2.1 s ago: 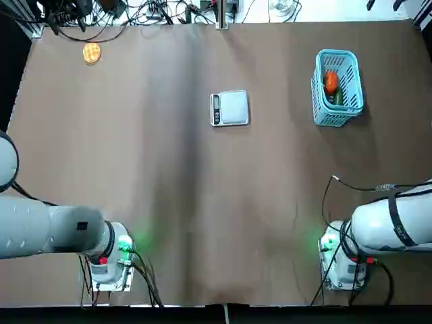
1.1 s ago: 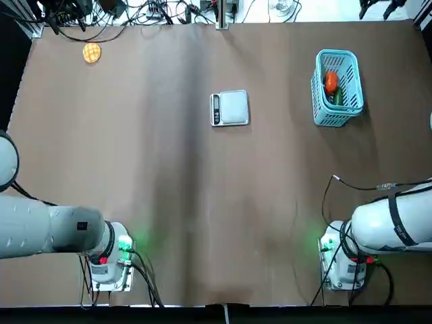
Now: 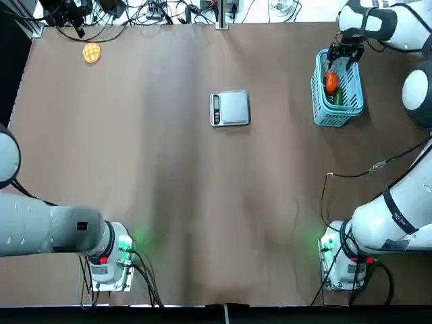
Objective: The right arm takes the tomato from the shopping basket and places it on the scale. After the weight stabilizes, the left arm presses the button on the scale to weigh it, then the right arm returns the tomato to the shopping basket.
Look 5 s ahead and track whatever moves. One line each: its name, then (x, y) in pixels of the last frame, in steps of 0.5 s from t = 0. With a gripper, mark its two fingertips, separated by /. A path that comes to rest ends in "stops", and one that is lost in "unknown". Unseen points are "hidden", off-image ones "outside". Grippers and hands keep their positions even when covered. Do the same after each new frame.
red tomato: (331, 82) (331, 82) (331, 82) (331, 82) (331, 83) (331, 83) (334, 73) (329, 57) (291, 62) (253, 79) (240, 91)
left gripper: (80, 38)/(83, 36) (97, 48)/(100, 46) (100, 51)/(103, 49) (103, 51)/(106, 50) (107, 51)/(110, 51) (113, 54)/(116, 54) (124, 61)/(127, 60) (133, 62)/(136, 61) (149, 66)/(153, 66) (167, 74)/(171, 74) (178, 82)/(182, 82)
right gripper: (329, 67)/(347, 70) (326, 74)/(344, 77) (324, 79)/(342, 82) (324, 80)/(340, 84) (325, 81)/(338, 84) (325, 81)/(338, 84) (329, 70)/(342, 73) (323, 53)/(337, 56) (286, 57)/(299, 61) (249, 74)/(261, 80) (238, 87)/(248, 94)

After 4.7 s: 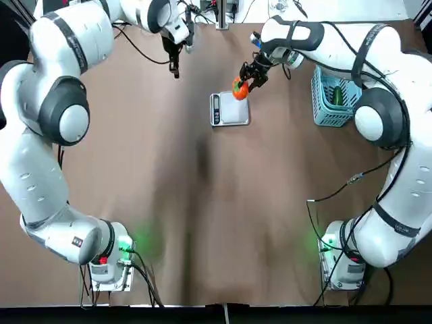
left gripper: (175, 78)/(179, 78) (181, 85)/(184, 85) (193, 94)/(196, 94) (205, 104)/(207, 104) (209, 111)/(212, 111) (212, 118)/(216, 118) stops
right gripper: (238, 84)/(249, 91) (238, 90)/(248, 97) (239, 90)/(249, 97) (242, 87)/(253, 94) (272, 58)/(286, 61) (301, 29)/(319, 29) (329, 9)/(351, 6) (345, 9)/(371, 7) (352, 9)/(378, 9) (357, 11)/(383, 12) (360, 10)/(385, 10)

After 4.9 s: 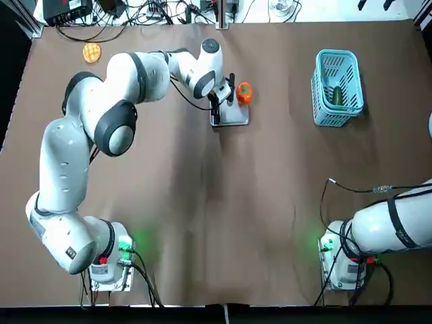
red tomato: (244, 93) (244, 93) (244, 93) (244, 93) (244, 93) (244, 93) (244, 93) (244, 93) (244, 93) (244, 93) (252, 81)
left gripper: (215, 124)/(219, 124) (207, 100)/(210, 100) (186, 73)/(190, 73) (160, 48)/(163, 48) (122, 37)/(125, 36) (107, 35)/(110, 34) (109, 36)/(112, 34) (86, 31)/(106, 27) (73, 28)/(100, 26) (66, 27)/(95, 26) (56, 28)/(86, 25)
right gripper: (360, 10)/(385, 10) (359, 10)/(385, 10) (326, 22)/(348, 26) (292, 38)/(309, 46) (266, 62)/(278, 71) (253, 79)/(262, 88) (248, 86)/(256, 95) (244, 89)/(252, 99) (243, 90)/(250, 100) (242, 90)/(249, 99) (250, 78)/(258, 86)

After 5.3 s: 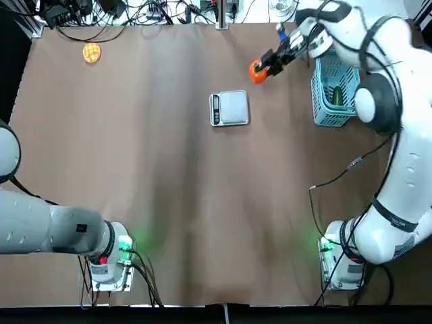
red tomato: (258, 71) (304, 48) (333, 51) (341, 56) (342, 66) (337, 78) (336, 80) (335, 81) (334, 83) (330, 91) (329, 92)
left gripper: (52, 28)/(81, 26) (55, 29)/(82, 28) (55, 30)/(82, 30) (61, 32)/(88, 28) (61, 32)/(87, 29) (61, 27)/(84, 31) (62, 27)/(87, 28) (63, 27)/(89, 25) stops
right gripper: (256, 68)/(265, 76) (299, 45)/(312, 49) (327, 49)/(342, 49) (334, 57)/(350, 55) (333, 65)/(350, 65) (329, 77)/(346, 77) (328, 79)/(345, 79) (327, 80)/(344, 81) (326, 80)/(344, 82) (324, 81)/(345, 82) (332, 61)/(354, 60)

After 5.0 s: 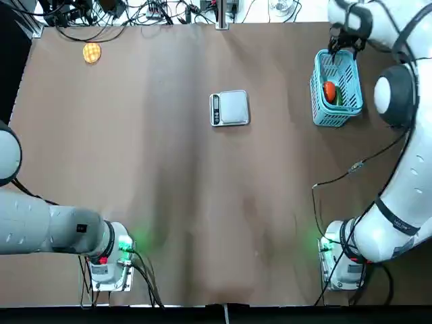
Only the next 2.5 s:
right gripper: (332, 61)/(354, 60) (348, 30)/(371, 29) (360, 29)/(385, 28) (364, 19)/(390, 16) (368, 15)/(394, 13) (370, 17)/(396, 16)

